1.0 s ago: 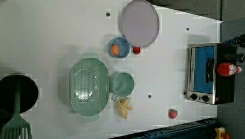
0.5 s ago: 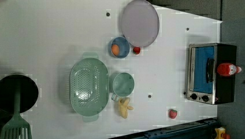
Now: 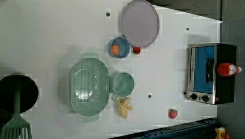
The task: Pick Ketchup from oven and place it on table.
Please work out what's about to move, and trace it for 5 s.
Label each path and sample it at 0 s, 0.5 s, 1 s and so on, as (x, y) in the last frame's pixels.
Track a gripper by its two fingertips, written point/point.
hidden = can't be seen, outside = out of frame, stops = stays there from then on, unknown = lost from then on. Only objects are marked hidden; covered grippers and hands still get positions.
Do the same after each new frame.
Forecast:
red ketchup bottle: (228, 69) (228, 69) (228, 69) (228, 69) (227, 68) (233, 66) (242, 64) (244, 58) (214, 53) (183, 61) (167, 75)
black robot gripper: outside outside (236, 63)/(236, 79) (232, 62)/(234, 79) (228, 60)/(230, 76) (230, 60)/(233, 74) outside outside (199, 51)/(207, 65) (175, 59)/(187, 70) (160, 73)/(171, 82)

